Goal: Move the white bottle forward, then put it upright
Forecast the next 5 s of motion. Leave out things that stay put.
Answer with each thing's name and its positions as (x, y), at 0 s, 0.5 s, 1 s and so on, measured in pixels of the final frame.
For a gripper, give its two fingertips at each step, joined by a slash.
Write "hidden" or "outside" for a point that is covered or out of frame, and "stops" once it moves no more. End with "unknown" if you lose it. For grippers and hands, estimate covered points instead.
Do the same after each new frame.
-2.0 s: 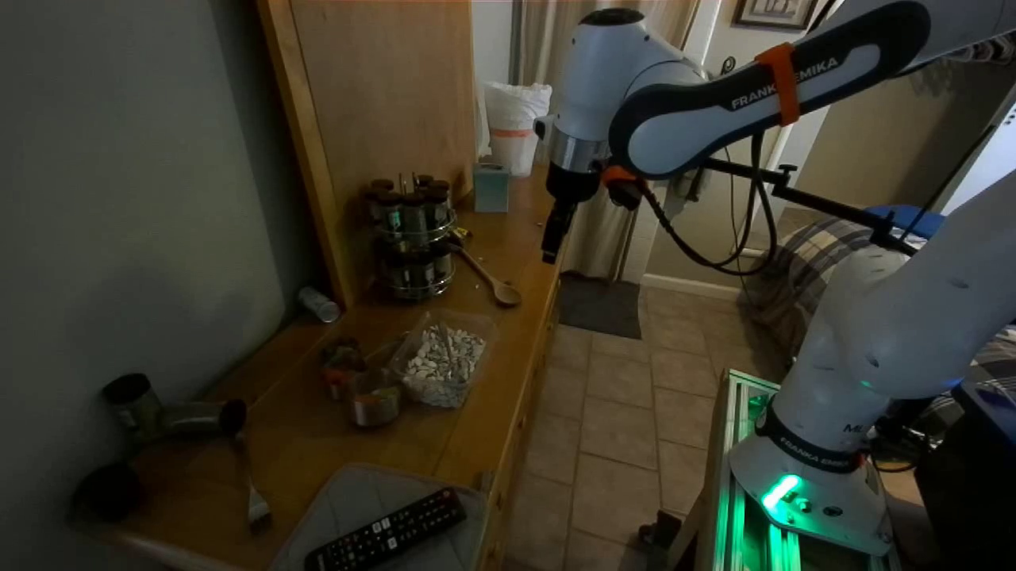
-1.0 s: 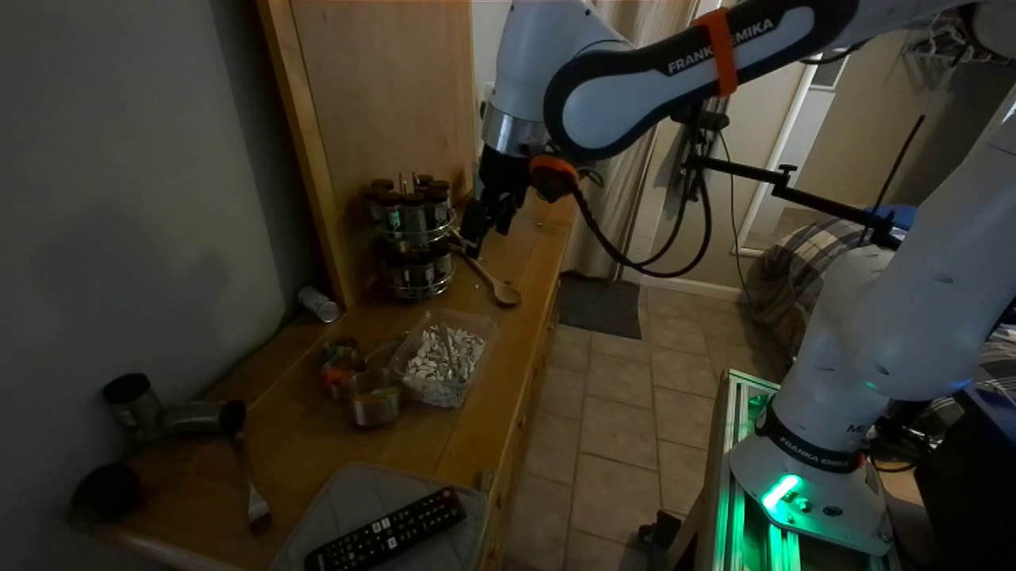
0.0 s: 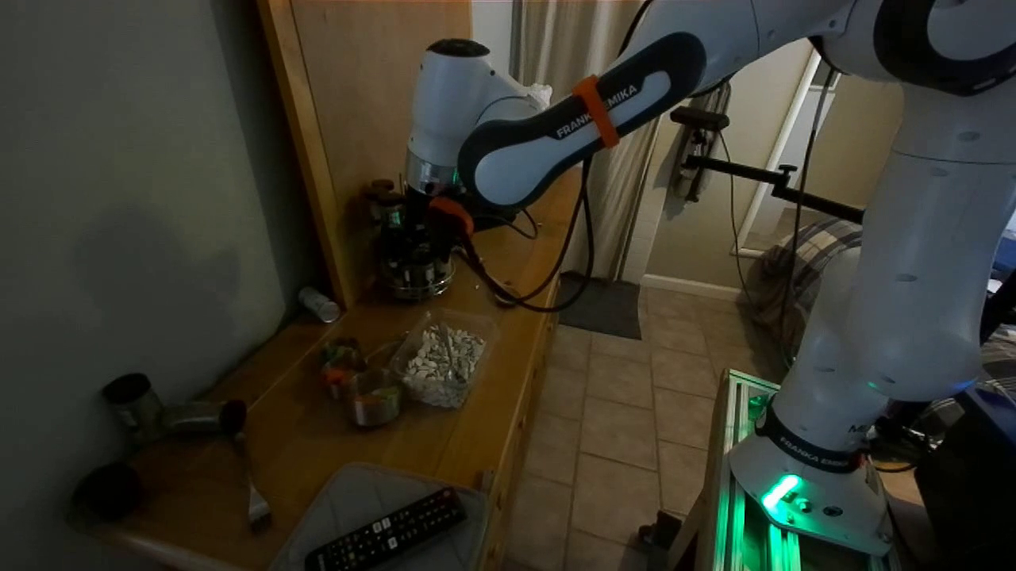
gripper: (441, 259)/(397, 272) (435, 261)/(390, 275) (402, 272)/(355, 288) (379, 271)/(334, 287) (353, 288)/(308, 306) (343, 292)/(300, 312) (333, 298)/(301, 313) (334, 300)/(300, 316) (338, 301)/(305, 317) (333, 306)/(314, 316) (327, 315)/(306, 324)

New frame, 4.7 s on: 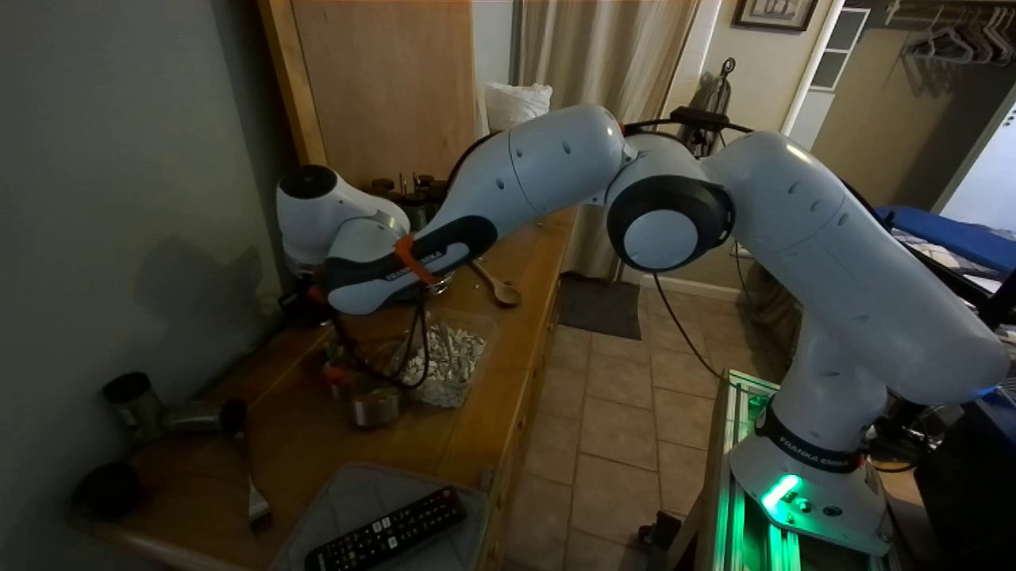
white bottle: hidden (311, 323) (326, 317) (361, 290) (399, 288) (427, 283) (431, 285) (430, 294) (447, 282) (459, 282) (482, 285)
gripper: (331, 308)/(312, 318) (326, 321)/(305, 331) (343, 326)/(323, 339) (370, 281)/(354, 297) (411, 285)/(400, 303) (431, 278)/(420, 295) (435, 278)/(425, 296) (448, 286)/(442, 305) (469, 279)/(462, 297) (469, 272)/(461, 289) (506, 289)/(497, 305)

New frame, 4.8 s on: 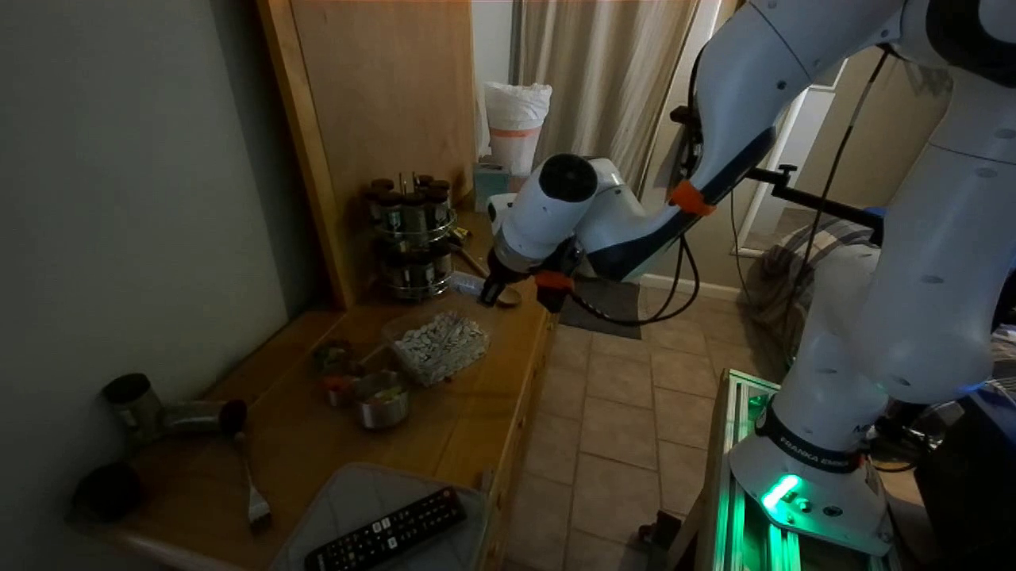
white bottle: (472, 287) (497, 283) (504, 281) (501, 281) (493, 285) (489, 292) (484, 300) stops
gripper: (490, 285)/(481, 301) (519, 283)/(508, 298) (522, 280)/(512, 295) (518, 282)/(508, 296) (507, 285)/(498, 299) (498, 299)/(489, 312) (495, 304)/(486, 317) (501, 295)/(484, 318) (516, 292)/(495, 315) (518, 288)/(492, 305) (532, 306)/(508, 324)

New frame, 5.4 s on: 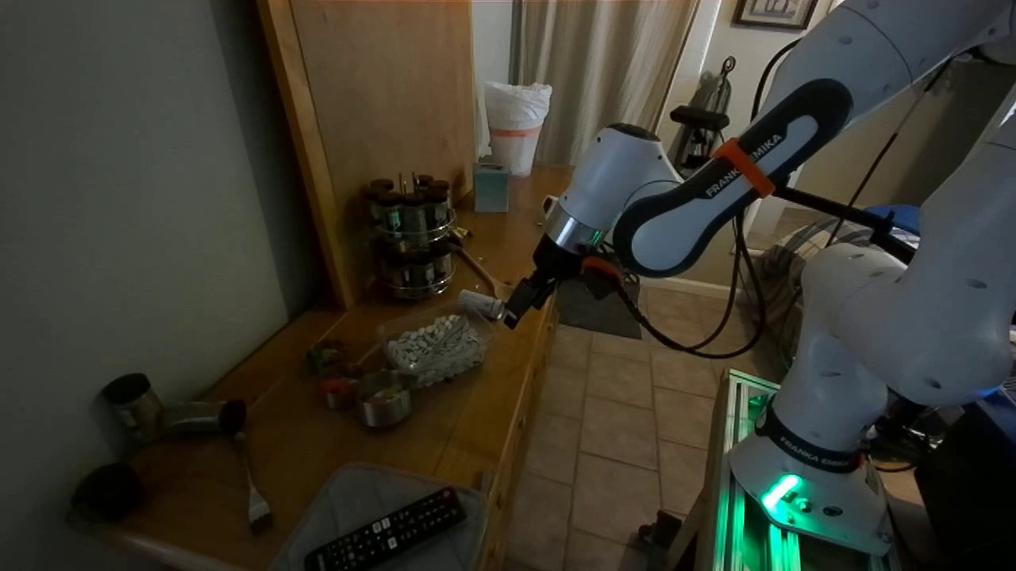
gripper: (533, 307)/(509, 324) (561, 300)/(534, 315) (585, 262)/(562, 275) (576, 246)/(553, 253) (546, 259)/(519, 267) (532, 264)/(503, 272) (517, 271)/(487, 278) (501, 285)/(471, 293) (491, 296)/(467, 303) (483, 301)/(469, 305) (483, 301)/(469, 306)

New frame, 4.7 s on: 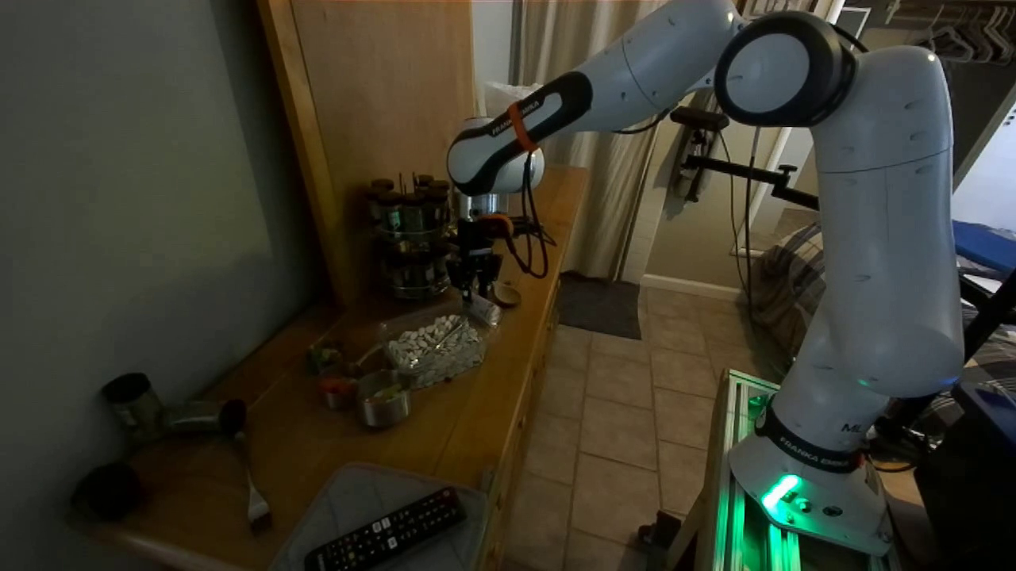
gripper: (483, 301)/(469, 306) (483, 301)/(469, 306) (491, 310)/(473, 316) (499, 313)/(479, 319) (506, 309)/(487, 314) (507, 302)/(485, 303) (505, 300)/(480, 297) (491, 296)/(466, 292) (485, 300)/(460, 295) stops

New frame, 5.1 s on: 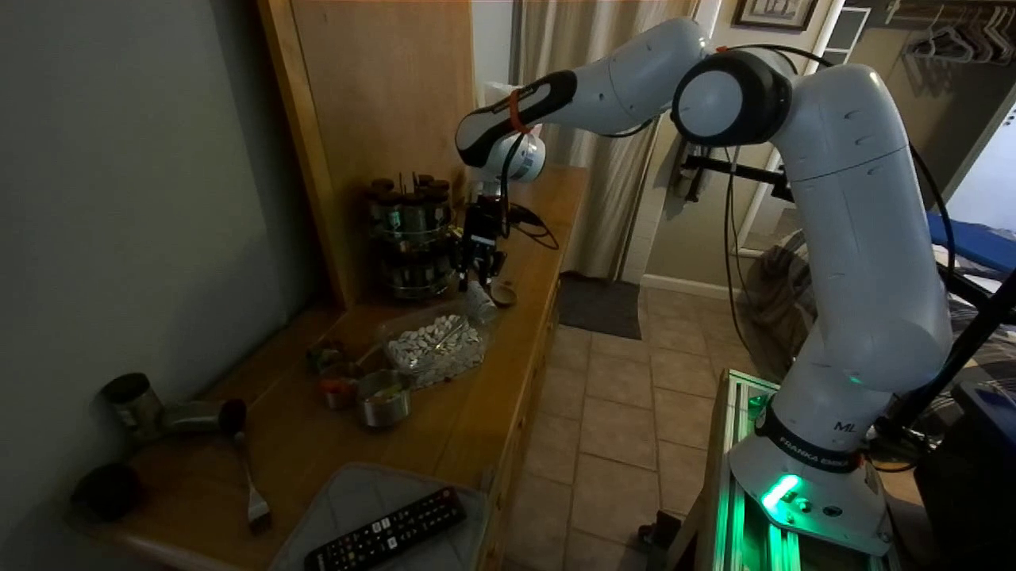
white bottle: (479, 301) (494, 289) (509, 276) (523, 264) (522, 258) (515, 260) (507, 263) (499, 275) (491, 287) stops
gripper: (482, 294)/(466, 292) (497, 279)/(481, 280) (507, 260)/(492, 266) (518, 239)/(504, 248) (522, 233)/(508, 242) (508, 235)/(494, 243) (506, 237)/(494, 245) (493, 250)/(483, 259) (488, 263)/(479, 273) stops

